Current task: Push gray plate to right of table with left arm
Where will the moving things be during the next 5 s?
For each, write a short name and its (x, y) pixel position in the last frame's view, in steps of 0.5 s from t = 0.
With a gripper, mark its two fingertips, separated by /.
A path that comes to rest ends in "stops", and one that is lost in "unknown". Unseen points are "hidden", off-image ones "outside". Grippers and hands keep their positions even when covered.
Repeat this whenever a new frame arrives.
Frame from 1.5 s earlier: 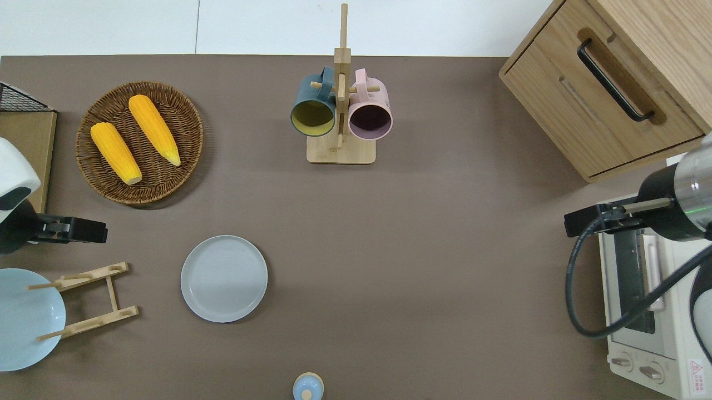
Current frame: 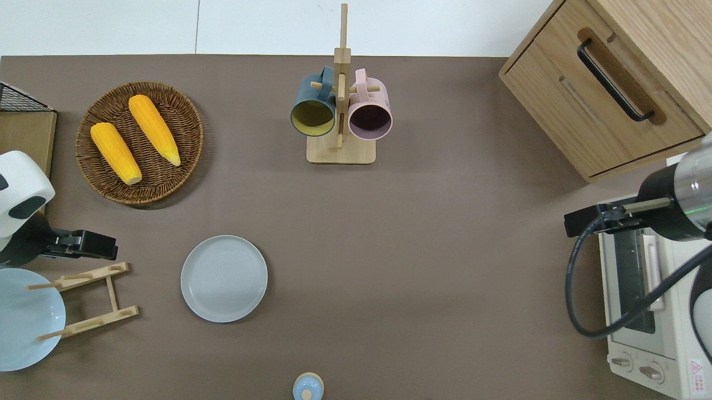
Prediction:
gray plate: (224, 279) (224, 279) (224, 279) (224, 279) (224, 279) (224, 279) (224, 279) (228, 281) (243, 280) (327, 269) (384, 270)
robot's left gripper: (113, 253)/(56, 252) (136, 267)/(84, 266) (165, 279)/(120, 279) (192, 286)/(150, 288) (198, 288)/(157, 290) (202, 285)/(163, 287) (194, 285)/(177, 286) (192, 283)/(190, 284) (251, 276)/(249, 276) (333, 275)/(332, 275) (384, 282)/(382, 282)

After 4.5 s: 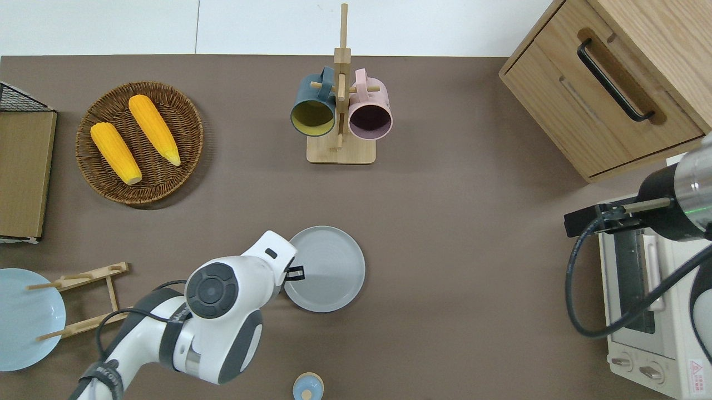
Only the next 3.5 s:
gray plate: (323, 269) (380, 270) (438, 271) (456, 270) stops
robot's left gripper: (329, 275)/(328, 275) (381, 281)/(379, 282) (411, 282)/(409, 282) (417, 280)/(414, 280) (423, 269)/(391, 278) (371, 254)/(329, 260) (280, 238)/(232, 243) (222, 238)/(170, 239)

